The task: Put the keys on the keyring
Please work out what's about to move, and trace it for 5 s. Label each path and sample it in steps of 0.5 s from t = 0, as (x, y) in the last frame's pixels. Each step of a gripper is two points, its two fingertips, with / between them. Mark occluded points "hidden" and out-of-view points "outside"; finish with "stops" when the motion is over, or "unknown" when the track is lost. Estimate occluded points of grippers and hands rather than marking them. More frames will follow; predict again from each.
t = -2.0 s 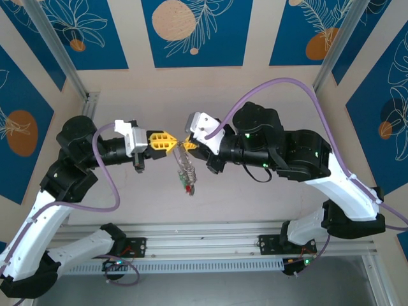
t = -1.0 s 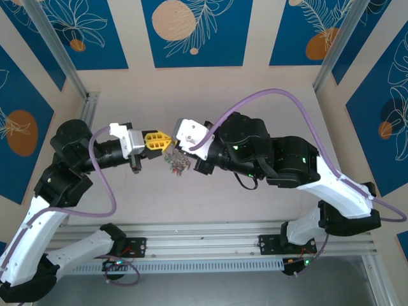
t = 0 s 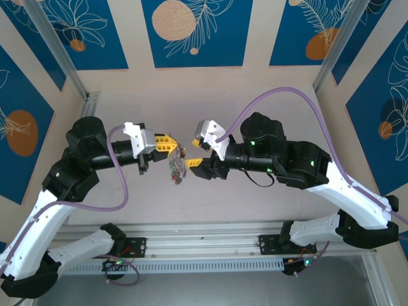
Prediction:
metal keyring plate with keys: (177, 161) (182, 164) (174, 168) (177, 165) (171, 167) (167, 167) (173, 162) (179, 156) (184, 151) (182, 149) (183, 145)
key with yellow tag: (181, 151) (187, 138) (189, 152) (188, 150) (187, 147) (185, 147) (186, 143) (187, 139) (188, 136) (188, 134) (189, 131)
robot's left gripper: (176, 144)/(177, 145) (178, 145)/(178, 145) (179, 145)/(179, 145) (177, 145)/(177, 145) (176, 144)/(176, 145) (175, 144)/(175, 144) (175, 139)/(175, 139) (178, 136)/(178, 136) (177, 128)/(177, 129) stops
robot's right gripper: (187, 162)/(193, 145) (190, 144)/(194, 135) (186, 148)/(189, 140) (183, 147)/(184, 145) (183, 144)/(184, 143) (180, 146)/(181, 143) (188, 147)/(193, 134) (193, 173)/(198, 148) (174, 162)/(186, 136) (175, 141)/(181, 132) (181, 138)/(183, 135)

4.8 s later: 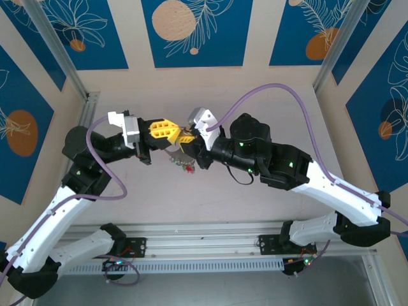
metal keyring plate with keys: (181, 148) (187, 142) (193, 142) (199, 142) (202, 138) (199, 135) (199, 135) (200, 135) (200, 135) (195, 146) (191, 162)
key with yellow tag: (188, 133) (190, 129) (189, 131) hidden hidden (198, 130) (198, 129) (199, 128) (199, 128) (198, 136) (197, 147)
robot's left gripper: (179, 128)/(179, 128) (168, 111)/(173, 124) (165, 112)/(173, 124) (172, 118)/(181, 130) (180, 124)/(187, 134) (184, 127)/(190, 136) (191, 128)/(198, 139) (196, 124)/(201, 130) (197, 125)/(197, 126) (193, 129)/(193, 129) (190, 141)/(190, 141)
robot's right gripper: (179, 138)/(181, 135) (187, 137)/(189, 134) (193, 135)/(194, 132) (194, 135)/(196, 133) (195, 134)/(197, 131) (200, 130)/(201, 127) (197, 129)/(199, 126) (198, 129)/(200, 126) (198, 129)/(200, 127) (202, 137)/(211, 122) (210, 139)/(215, 128)

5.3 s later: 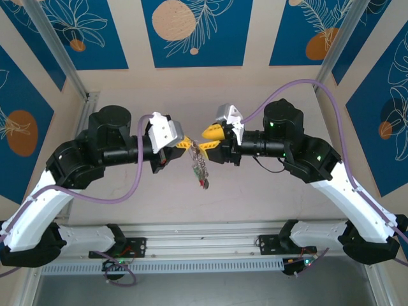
metal keyring plate with keys: (198, 163) (195, 162) (191, 164) (192, 164) (194, 162) (199, 169) (198, 170) (196, 171) (197, 170) (192, 168) (195, 170)
key with yellow tag: (201, 152) (200, 155) (199, 157) (197, 147) (196, 135) (191, 143) (192, 145) (196, 145) (194, 144) (198, 151) (199, 156)
robot's left gripper: (190, 143)/(190, 144) (191, 145)/(191, 145) (191, 143)/(191, 144) (191, 144)/(191, 144) (192, 144)/(192, 145) (194, 150)/(194, 150) (195, 154)/(195, 154) (193, 153)/(193, 154) (193, 152)/(193, 153) stops
robot's right gripper: (199, 147)/(202, 136) (196, 154)/(198, 143) (194, 156)/(196, 145) (195, 150)/(196, 146) (197, 143)/(197, 141) (197, 145)/(198, 141) (199, 143)/(199, 143) (205, 146)/(206, 145) (202, 145)/(203, 145) (200, 149)/(200, 146) (218, 158)/(221, 146)

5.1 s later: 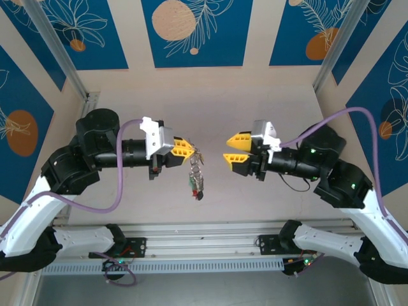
key with yellow tag: (200, 157) (202, 166) (201, 165) (199, 160) (198, 157) (196, 156) (195, 154) (195, 153) (194, 158) stops
robot's left gripper: (193, 151)/(193, 152) (197, 162)/(197, 162) (197, 162)/(197, 162) (196, 163)/(196, 163) (187, 136)/(191, 155) (190, 140)/(193, 152) (189, 143)/(191, 151) (190, 148)/(190, 149) (188, 151)/(188, 152) (192, 150)/(192, 151) (191, 148)/(191, 149)
robot's right gripper: (222, 155)/(225, 143) (204, 161)/(204, 151) (202, 171)/(201, 161) (198, 162)/(198, 162) (195, 155)/(195, 155) (193, 153)/(193, 153) (193, 151)/(193, 151) (194, 150)/(194, 148) (198, 156)/(200, 145) (195, 153)/(196, 147) (197, 151)/(197, 151)

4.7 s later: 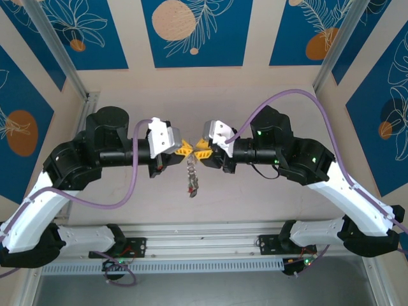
metal keyring plate with keys: (192, 170) (198, 168) (194, 172) (194, 172) (195, 171) (205, 174) (208, 167) (213, 160) (220, 158) (204, 171) (188, 172)
key with yellow tag: (194, 158) (198, 155) (200, 158) (200, 158) (198, 158) (210, 167) (212, 164) (218, 156) (224, 146) (206, 156) (196, 167)
robot's left gripper: (191, 150)/(191, 150) (192, 149)/(192, 149) (192, 150)/(192, 150) (193, 149)/(193, 149) (195, 149)/(195, 150) (203, 157)/(203, 157) (204, 154)/(204, 154) (211, 143)/(212, 143) (227, 138)/(227, 138) (204, 147)/(204, 147) (190, 155)/(190, 155)
robot's right gripper: (196, 154)/(197, 147) (198, 151)/(198, 151) (197, 156)/(197, 155) (204, 146)/(205, 146) (208, 152)/(212, 141) (226, 164)/(233, 148) (230, 157)/(246, 137) (240, 152)/(259, 138) (248, 149)/(268, 137) (248, 149)/(268, 138) (245, 147)/(264, 137)

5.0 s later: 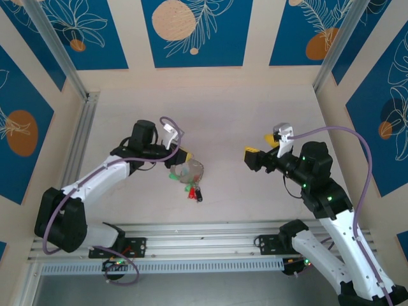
metal keyring plate with keys: (188, 172) (204, 167) (213, 166) (214, 168) (214, 168) (214, 168) (199, 164) (191, 161) stops
key with yellow tag: (196, 167) (216, 154) (228, 147) (230, 150) (231, 152) (231, 152) (207, 143) (192, 137) stops
robot's left gripper: (190, 155)/(190, 155) (208, 143)/(208, 143) (231, 143)/(232, 143) (224, 150)/(227, 152) (206, 150)/(213, 155) (197, 151)/(210, 159) (173, 152)/(186, 160) (167, 144)/(183, 153) (138, 145)/(161, 150) (117, 150)/(141, 150) (116, 149)/(138, 149)
robot's right gripper: (245, 147)/(264, 137) (250, 149)/(271, 138) (253, 147)/(274, 137) (253, 147)/(274, 137) (252, 145)/(272, 135) (251, 145)/(271, 135) (251, 145)/(271, 135) (251, 144)/(274, 135) (257, 145)/(281, 142) (257, 149)/(278, 147) (255, 145)/(275, 143)

